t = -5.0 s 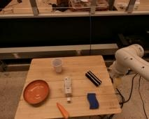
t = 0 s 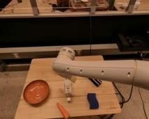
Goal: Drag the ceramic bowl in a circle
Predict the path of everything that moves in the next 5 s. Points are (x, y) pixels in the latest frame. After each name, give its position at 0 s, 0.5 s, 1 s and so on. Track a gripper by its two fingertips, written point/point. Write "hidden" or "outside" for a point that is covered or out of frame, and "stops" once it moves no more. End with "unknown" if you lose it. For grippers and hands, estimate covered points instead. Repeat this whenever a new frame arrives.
robot's right gripper: (73, 80)/(56, 73) (68, 80)/(51, 74) (64, 80)/(48, 76) (62, 80)/(45, 77) (60, 82)/(43, 79) (58, 83)/(42, 81) (57, 84)/(40, 83) (56, 85)/(40, 84) (55, 85)/(39, 85) stops

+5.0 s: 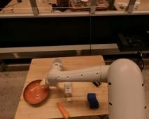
orange ceramic bowl: (36, 92) (37, 92) (37, 91) (38, 91) (38, 91) (38, 90) (39, 90) (39, 90) (39, 89) stops
robot's right gripper: (55, 86)/(39, 86) (55, 86)/(39, 85) (54, 86)/(39, 85) (54, 86)/(40, 84) (53, 86)/(42, 84) (51, 86)/(45, 85) (50, 83)/(47, 83) (50, 85)/(48, 84) (52, 85)/(49, 85) (53, 86)/(50, 86) (52, 87)/(49, 87)

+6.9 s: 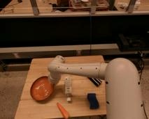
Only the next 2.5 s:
orange ceramic bowl: (42, 89) (36, 93) (33, 92) (34, 85) (40, 84) (45, 86)
robot's right gripper: (53, 85)/(50, 85) (48, 87)/(45, 88) (44, 86)/(41, 87) (45, 82)/(42, 82) (50, 83)/(47, 83) (57, 85)/(54, 85)

